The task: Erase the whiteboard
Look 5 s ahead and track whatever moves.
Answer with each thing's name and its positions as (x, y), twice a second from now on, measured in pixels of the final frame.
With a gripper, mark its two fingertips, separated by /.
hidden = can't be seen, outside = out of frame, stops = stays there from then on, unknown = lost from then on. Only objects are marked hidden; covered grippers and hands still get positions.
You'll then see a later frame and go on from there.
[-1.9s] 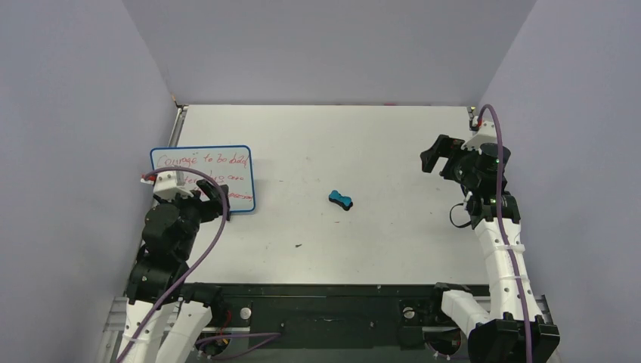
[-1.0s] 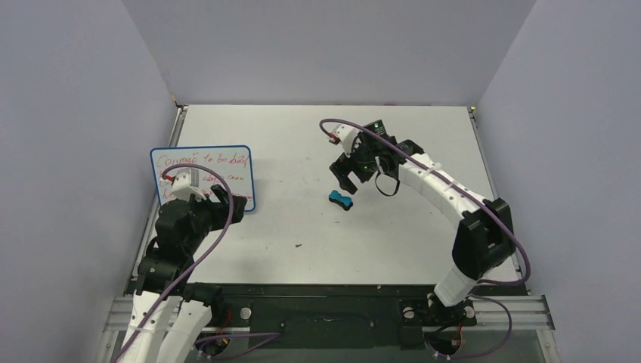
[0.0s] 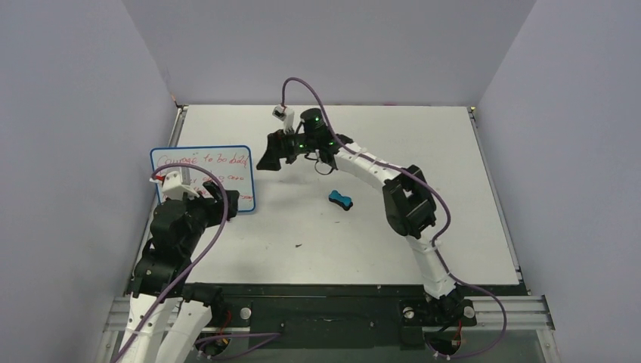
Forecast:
blue-framed whiteboard: (203, 180) (203, 180) (203, 180) (203, 180) (203, 180) (203, 179) (203, 172) (202, 146) (311, 128) (343, 136) (371, 146)
robot's left gripper: (213, 198)/(237, 191) (210, 200)/(233, 192) (209, 201)/(233, 193) (207, 202)/(232, 194) (206, 201)/(230, 193) (206, 202)/(230, 194) (201, 200)/(226, 192) (198, 196)/(223, 189) (224, 188)/(245, 186) (294, 207)/(315, 208) (323, 205)/(341, 192)
robot's right gripper: (258, 167)/(271, 156) (238, 169)/(247, 166) (236, 173)/(242, 170) (232, 180)/(235, 178) (234, 181)/(236, 180) (235, 183)/(237, 182) (237, 176)/(238, 176) (240, 150)/(241, 150) (331, 132)/(332, 132) (401, 154)/(403, 153) (410, 163)/(411, 162)

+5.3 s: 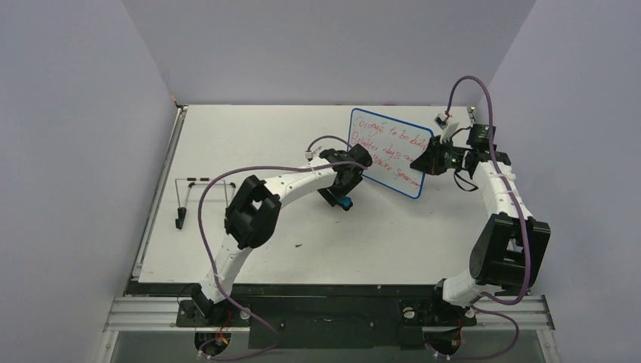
blue-framed whiteboard: (390, 152) (394, 153) (394, 153) (361, 177) (341, 197) (334, 184) (333, 179) stops
blue bone-shaped eraser: (340, 200) (338, 201) (335, 204) (297, 204) (285, 194) (273, 181) (285, 162) (291, 156) (292, 154) (294, 151) (296, 148)
robot's left gripper: (334, 200)/(350, 186) (334, 204)/(343, 197) (330, 205)/(334, 202) (287, 206)/(292, 206) (282, 191)/(287, 192) (271, 182)/(276, 182) (283, 157)/(288, 157) (293, 151)/(298, 151) (288, 148)/(292, 149) (289, 150)/(294, 151) (285, 153)/(289, 154)
robot's right gripper: (412, 165)/(414, 164) (415, 166)/(417, 165) (414, 167)/(416, 166) (385, 192)/(385, 190) (373, 206)/(374, 205) (363, 189)/(364, 188) (362, 189)/(363, 188) stops

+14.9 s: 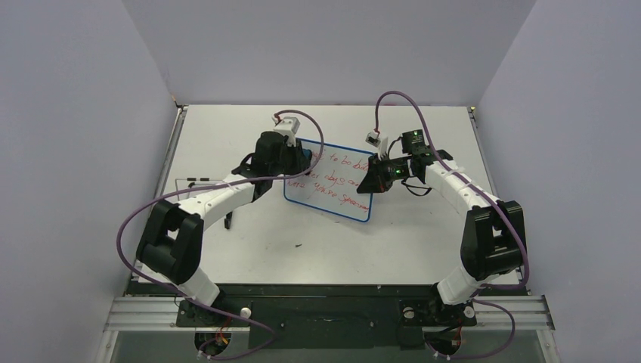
blue bone-shaped eraser: (306, 161) (298, 160) (301, 161) (305, 162) (306, 164) (302, 172) (297, 180) (302, 177) (301, 173) (309, 174) (313, 176)
robot's left gripper: (304, 161)/(308, 162) (294, 160)/(299, 160) (305, 163)/(310, 164) (302, 162)/(307, 163) (302, 162)/(306, 163) (306, 178)/(311, 180) (292, 182)/(297, 182) (305, 176)/(310, 177) (290, 171)/(295, 171) (312, 175)/(317, 176) (290, 173)/(295, 173)

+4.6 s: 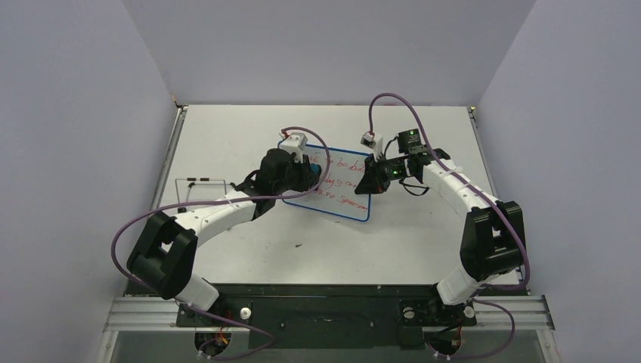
blue bone-shaped eraser: (314, 175) (313, 176) (311, 175) (306, 162) (310, 159) (312, 168) (312, 162) (313, 159) (315, 157) (317, 156) (309, 162)
robot's left gripper: (311, 175)/(316, 176) (293, 174)/(297, 174) (307, 176)/(312, 177) (302, 161)/(307, 162) (307, 157)/(312, 158) (306, 167)/(311, 168) (302, 152)/(307, 153) (314, 171)/(319, 172) (312, 165)/(317, 166) stops

